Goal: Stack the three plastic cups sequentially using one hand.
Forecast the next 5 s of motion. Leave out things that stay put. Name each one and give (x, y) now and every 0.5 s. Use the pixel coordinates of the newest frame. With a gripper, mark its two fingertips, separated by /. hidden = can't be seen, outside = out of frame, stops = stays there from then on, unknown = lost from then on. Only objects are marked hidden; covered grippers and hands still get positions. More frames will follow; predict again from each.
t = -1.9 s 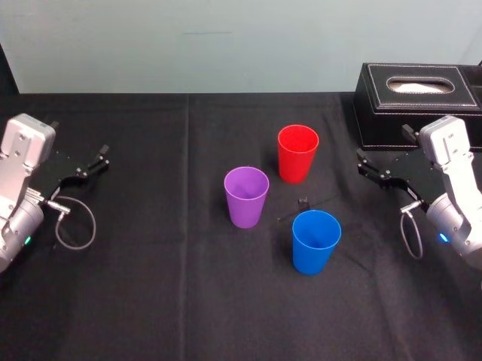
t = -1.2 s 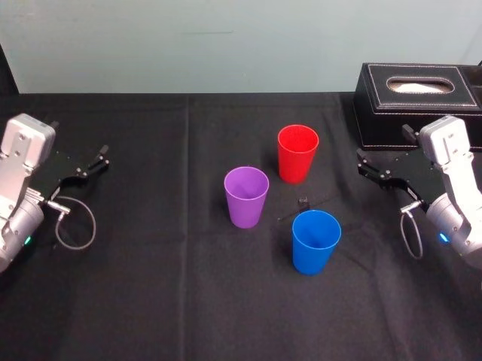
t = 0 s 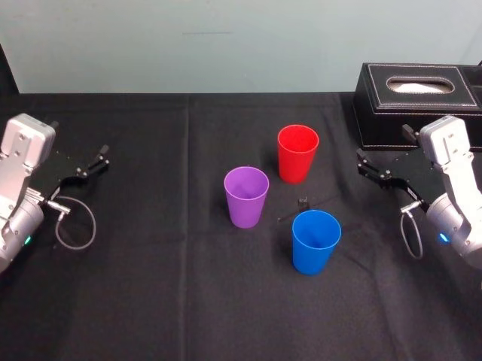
blue plastic cup: (315, 241) (315, 241) (315, 241) (315, 241) (315, 241) (315, 241) (315, 241) (314, 240) (314, 239) (314, 226) (315, 205)
robot's right gripper: (360, 147)/(402, 126) (359, 145)/(402, 123) (367, 187)/(410, 163) (341, 243)/(379, 213) (311, 254)/(347, 222) (297, 249)/(333, 220) (288, 240)/(323, 212) (285, 234)/(322, 205) (286, 234)/(322, 206) (289, 230)/(318, 208) (291, 216)/(319, 195)

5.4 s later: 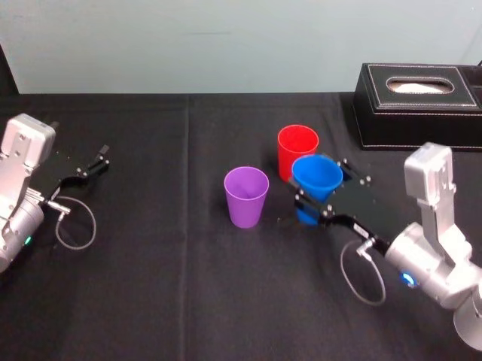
blue plastic cup: (316, 187) (312, 152) (308, 116) (304, 109) (303, 113) (302, 119) (300, 127) (299, 134) (298, 138) (298, 140) (299, 143)
robot's right gripper: (290, 178)/(319, 157) (291, 130)/(321, 114) (284, 100)/(314, 87) (281, 93)/(311, 81) (280, 96)/(309, 84) (280, 102)/(309, 89) (280, 111)/(308, 98) (277, 120)/(305, 107) (277, 124)/(305, 111) (274, 125)/(308, 110) (273, 126)/(310, 109)

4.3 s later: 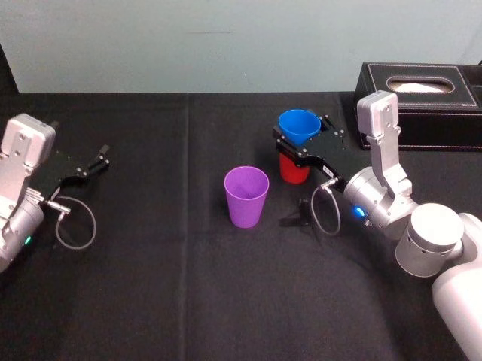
robot's right gripper: (276, 124)/(305, 111) (273, 126)/(310, 109) (276, 120)/(315, 102) (283, 135)/(322, 114) (276, 190)/(312, 164) (259, 220)/(293, 192) (244, 213)/(278, 184) (230, 205)/(264, 177) (224, 196)/(259, 169) (220, 189)/(255, 164) (218, 189)/(253, 165)

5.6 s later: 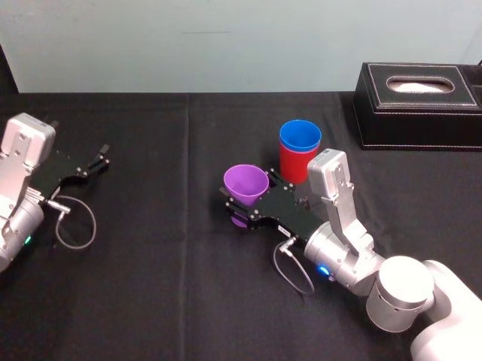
purple plastic cup: (246, 194) (257, 180) (270, 130) (290, 101) (303, 101) (305, 106) (304, 109) (304, 111) (303, 115) (302, 121) (301, 127)
robot's right gripper: (221, 186)/(249, 167) (233, 171)/(260, 153) (246, 117)/(274, 100) (268, 85)/(297, 71) (281, 87)/(311, 73) (282, 91)/(312, 78) (281, 94)/(310, 82) (282, 94)/(311, 82) (281, 100)/(309, 88) (281, 106)/(308, 94) (280, 111)/(307, 99)

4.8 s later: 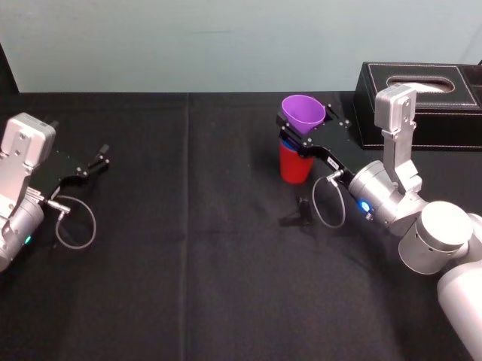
purple plastic cup: (301, 126) (301, 128) (302, 132) (301, 138) (300, 142) stops
robot's right gripper: (280, 111)/(307, 99) (280, 113)/(307, 102) (281, 118)/(308, 106) (280, 119)/(309, 107) (276, 121)/(313, 105) (289, 114)/(328, 97) (339, 125)/(385, 112) (351, 150)/(399, 139) (342, 171)/(388, 156) stops

